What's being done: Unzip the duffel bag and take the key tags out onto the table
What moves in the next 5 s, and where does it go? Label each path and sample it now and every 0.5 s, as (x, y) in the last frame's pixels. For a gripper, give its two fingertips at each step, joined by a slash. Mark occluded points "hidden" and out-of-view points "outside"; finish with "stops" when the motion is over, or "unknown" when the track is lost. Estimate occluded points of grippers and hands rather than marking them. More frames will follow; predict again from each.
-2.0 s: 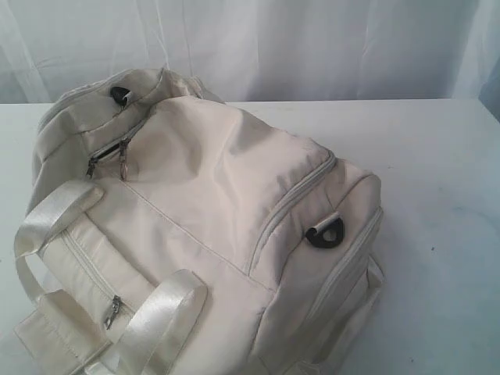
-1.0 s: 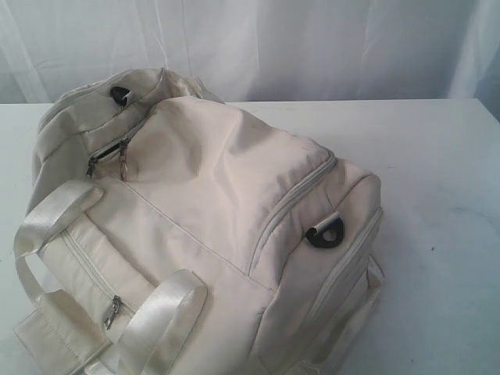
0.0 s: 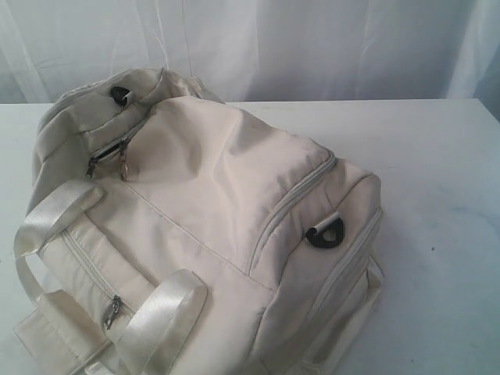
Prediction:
beige duffel bag: (195, 234) (195, 234) (195, 234) (195, 234) (195, 234) (195, 234) (194, 234) (192, 234) (182, 235) (182, 238) (191, 246)
robot's left gripper: outside outside outside outside (2, 103)/(61, 103) (41, 77)/(94, 90) (64, 103)/(110, 116) (84, 119)/(93, 121) (45, 123)/(55, 124) outside outside
robot's right gripper: outside outside (401, 154)/(429, 165) (398, 157)/(425, 172) (392, 169)/(420, 185) (347, 194)/(402, 231) (320, 223)/(368, 268) (290, 239)/(308, 258) (302, 222)/(310, 228) (320, 156)/(327, 161) (336, 168)/(344, 172)

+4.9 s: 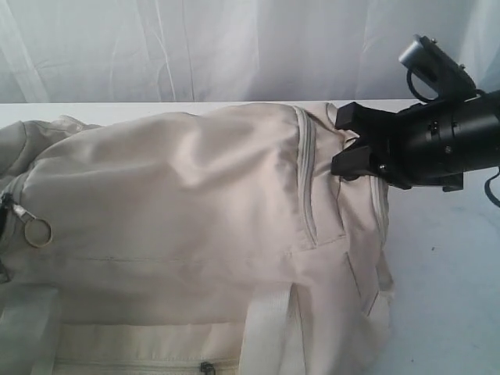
beige duffel bag: (191, 245) (194, 248) (192, 248) (192, 248) (192, 248) (195, 247) (197, 247) (198, 246) (201, 247) (204, 250) (201, 254)
robot's left gripper: outside outside outside outside/(25, 138) (9, 161)/(14, 160) outside outside (2, 167)/(54, 148) (19, 162)/(27, 160) (4, 146)/(12, 144) outside
robot's right gripper: (333, 165)/(341, 169) (343, 177)/(358, 182) (331, 134)/(389, 146) (324, 116)/(379, 134) (327, 145)/(342, 150) (343, 135)/(348, 136) (354, 141)/(358, 142) (354, 141)/(358, 142) (367, 148)/(372, 149) (393, 163)/(397, 164) (375, 182)/(414, 188)

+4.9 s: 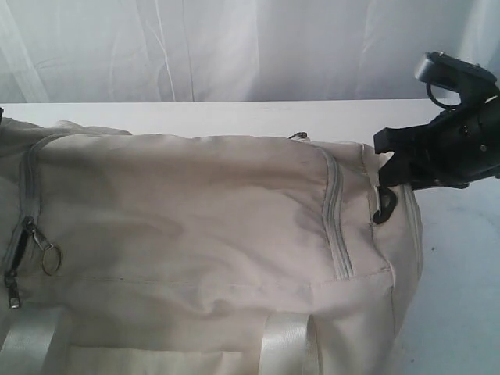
robot's right gripper: (380, 182)/(402, 185) (377, 162)/(431, 169) (371, 110)/(424, 123) (302, 132)/(341, 124) (150, 220)/(199, 197) (67, 267)/(125, 233) (19, 295)/(77, 254) (40, 284)/(83, 251) (35, 285)/(64, 263) (46, 272)/(47, 271) (48, 210)/(49, 209)

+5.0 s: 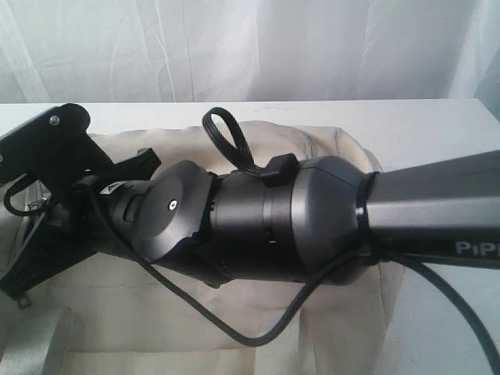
robot's left gripper: outside outside outside outside outside outside outside/(11, 154) outside/(39, 153) outside/(29, 158) (4, 141)/(8, 142) outside/(27, 146)
robot's right gripper: (48, 210)/(49, 209) (41, 164)/(42, 163) (40, 117)/(41, 116) (69, 114)/(70, 113) (57, 108)/(58, 108) (48, 104)/(49, 103) (34, 83)/(35, 82) (28, 88)/(29, 88) stops

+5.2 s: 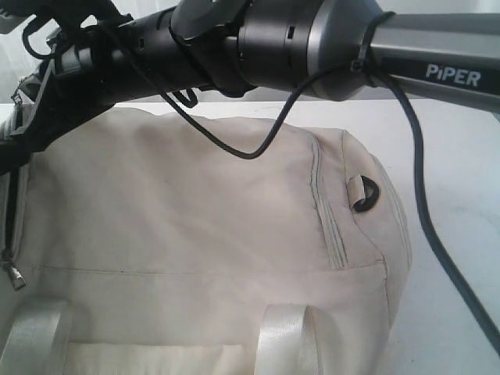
robot's left gripper: outside/(33, 149) (7, 143)/(16, 145) (20, 151)/(28, 154) (4, 159)/(12, 161) outside outside (14, 145)/(26, 148) (34, 96)/(75, 122) (57, 89)/(93, 119) (73, 100)/(106, 125) (85, 124)/(109, 136)
robot's right gripper: (28, 88)/(28, 87) (30, 77)/(31, 77) (59, 89)/(60, 89) (69, 105)/(69, 105) (102, 114)/(103, 114) (130, 129)/(131, 128) (131, 119)/(133, 119) (126, 85)/(127, 85) (121, 88)/(122, 87) (116, 83)/(117, 83) (114, 81)/(115, 81)

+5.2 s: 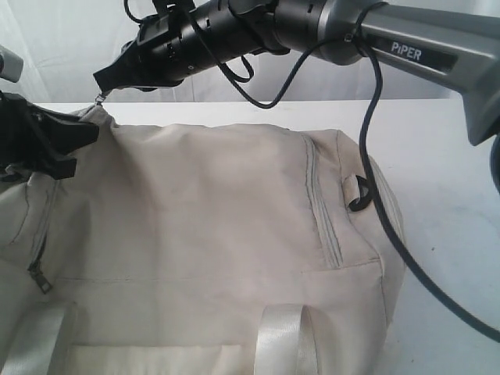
robot's left gripper: (88, 128)/(101, 134) (79, 125)/(83, 127) (45, 131)/(50, 132) (28, 146)/(33, 147) (27, 146)/(32, 147) (27, 145)/(32, 146) (20, 135)/(26, 136) (14, 128)/(20, 129) stops
robot's right gripper: (115, 81)/(115, 80) (116, 74)/(117, 74) (121, 85)/(122, 85) (159, 98)/(160, 98) (248, 96)/(249, 95) (307, 97)/(308, 97) (326, 115)/(326, 115) (334, 150)/(334, 150) (314, 172)/(314, 172) (307, 198)/(308, 198) (297, 186)/(297, 186)

